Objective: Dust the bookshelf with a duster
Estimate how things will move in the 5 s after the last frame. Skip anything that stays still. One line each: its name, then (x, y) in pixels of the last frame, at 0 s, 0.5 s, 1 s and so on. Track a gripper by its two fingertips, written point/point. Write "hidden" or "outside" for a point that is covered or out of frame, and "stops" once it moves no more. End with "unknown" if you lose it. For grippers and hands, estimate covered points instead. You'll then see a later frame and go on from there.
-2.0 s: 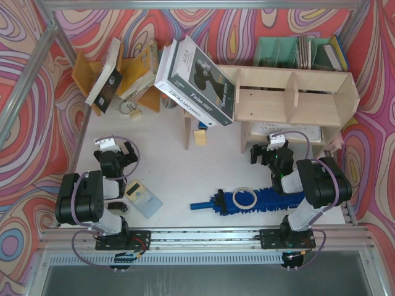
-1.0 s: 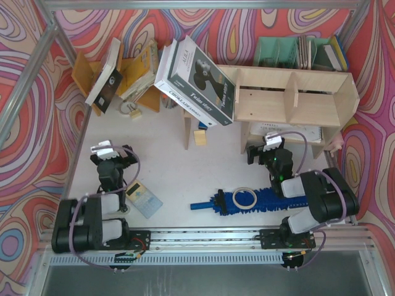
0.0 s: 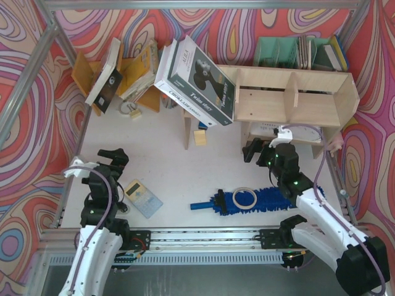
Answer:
black clip: (220, 202) (220, 202) (220, 202) (220, 202) (220, 202) (220, 202) (219, 201) (205, 187) (192, 178) (172, 171) (165, 168)
robot's left gripper: (109, 166)/(120, 150) (152, 160)/(171, 153) (188, 181)/(201, 182) (207, 194)/(214, 194) (214, 197)/(220, 197) (216, 198)/(220, 198) (219, 197)/(219, 197) (205, 183)/(205, 183) (192, 175)/(192, 175) (170, 168)/(171, 168) (165, 164)/(166, 164)
robot's right gripper: (243, 148)/(262, 149) (229, 163)/(247, 162) (233, 160)/(251, 162) (232, 157)/(250, 160) (232, 158)/(250, 161) (233, 159)/(251, 162) (233, 159)/(251, 162) (234, 159)/(252, 162) (226, 166)/(244, 166) (222, 174)/(240, 174) (222, 178)/(240, 178)

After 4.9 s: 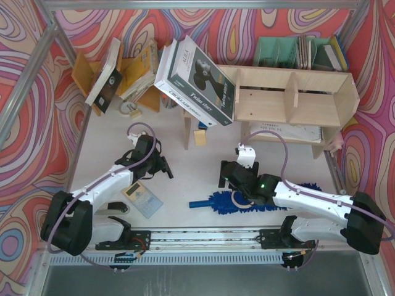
blue fluffy duster: (258, 199) (258, 199) (258, 199) (258, 199) (258, 199) (258, 199) (258, 198) (256, 196) (255, 188) stops
robot's left gripper: (165, 164)/(166, 164) (156, 167)/(169, 160) (141, 164)/(159, 155) (139, 168)/(158, 158) (139, 168)/(158, 159) (139, 169)/(158, 160) stops
robot's right gripper: (222, 178)/(240, 178) (222, 180)/(241, 180) (218, 193)/(232, 192) (225, 197)/(234, 196) (231, 194)/(236, 194) (230, 195)/(235, 195) (231, 195)/(234, 195) (232, 187)/(234, 188) (231, 173)/(233, 174) (229, 175)/(231, 175) (228, 185)/(234, 185)

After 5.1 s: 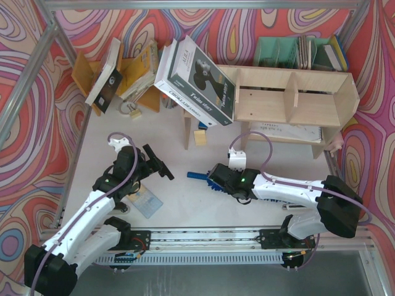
robot's left gripper: (141, 170)/(159, 162) (141, 171)/(159, 163) (141, 171)/(160, 163) (142, 171)/(160, 163) (136, 172)/(154, 163) (127, 174)/(145, 162) (127, 175)/(146, 163) (152, 165)/(172, 159) (159, 161)/(180, 158) (162, 161)/(182, 159) (166, 162)/(186, 160)
robot's right gripper: (228, 186)/(235, 186) (230, 188)/(235, 188) (231, 189)/(233, 189) (222, 188)/(224, 188) (198, 192)/(200, 192) (187, 200)/(189, 199) (186, 197)/(198, 191) (218, 184)/(232, 188) (248, 181)/(259, 193) (259, 184)/(267, 200) (258, 183)/(264, 198)

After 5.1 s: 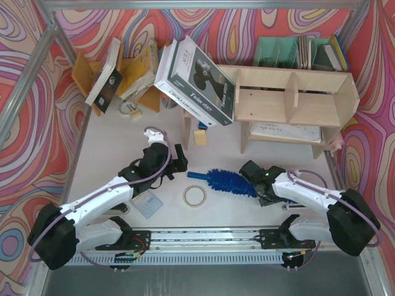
blue fluffy duster: (254, 187) (254, 184) (256, 180) (258, 177) (259, 173) (259, 170) (260, 168) (259, 168) (244, 169) (247, 170) (251, 172)
robot's left gripper: (167, 162)/(186, 161) (170, 161)/(190, 160) (172, 156)/(192, 156) (181, 155)/(201, 161) (198, 170)/(213, 181) (202, 174)/(216, 186) (207, 176)/(217, 185) (212, 187)/(215, 192) (213, 181)/(216, 186) (215, 181)/(218, 187) (215, 183)/(218, 189)
robot's right gripper: (258, 183)/(263, 197) (260, 183)/(262, 189) (263, 177)/(264, 181) (264, 172)/(265, 175) (265, 170)/(266, 172) (265, 166)/(266, 169) (266, 164)/(267, 167) (266, 163)/(266, 166) (264, 159)/(269, 173) (257, 163)/(263, 179) (256, 165)/(259, 171)

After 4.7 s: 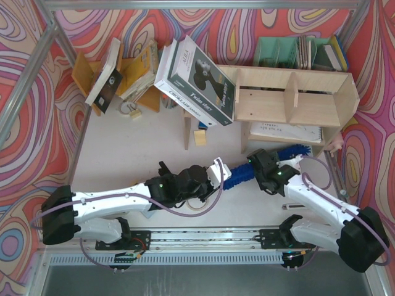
blue fluffy duster: (251, 171) (251, 173) (257, 171) (261, 169) (264, 168) (265, 167) (262, 163) (255, 159) (254, 168) (252, 156) (252, 132)
robot's left gripper: (216, 182)/(219, 188) (215, 184)/(218, 190) (211, 177)/(222, 195) (216, 187)/(221, 195) (218, 190)/(221, 195) (217, 189)/(221, 196) (215, 187)/(218, 192) (206, 188)/(210, 193) (208, 195)/(211, 200) (206, 191)/(210, 196) (203, 177)/(208, 182)
robot's right gripper: (254, 162)/(260, 176) (257, 165)/(258, 168) (259, 164)/(261, 167) (262, 162)/(263, 166) (263, 162)/(264, 165) (264, 160)/(265, 164) (263, 152)/(267, 164) (275, 134)/(284, 153) (270, 123)/(288, 140) (288, 97)/(310, 113) (296, 103)/(320, 114)

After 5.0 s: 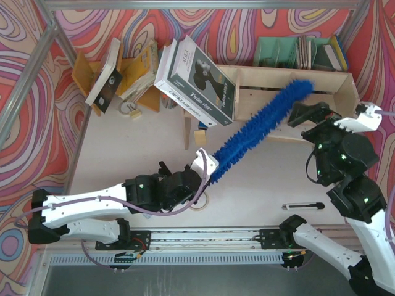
blue fluffy duster: (252, 134) (248, 106) (233, 85) (211, 86) (221, 101) (224, 103) (228, 104) (229, 104) (227, 102) (225, 99) (219, 94)
robot's left gripper: (202, 180)/(207, 185) (207, 166)/(212, 170) (202, 147)/(208, 151) (189, 147)/(196, 148) (207, 161)/(214, 162) (197, 155)/(204, 156) (203, 156)/(210, 157) (213, 159)/(219, 160) (205, 148)/(212, 147) (221, 158)/(228, 157) (218, 151)/(225, 150)
robot's right gripper: (296, 102)/(320, 114) (290, 103)/(318, 109) (277, 124)/(303, 127) (278, 123)/(304, 126) (279, 123)/(306, 127) (280, 123)/(306, 127) (281, 123)/(307, 127) (281, 123)/(307, 127) (283, 123)/(308, 128) stops

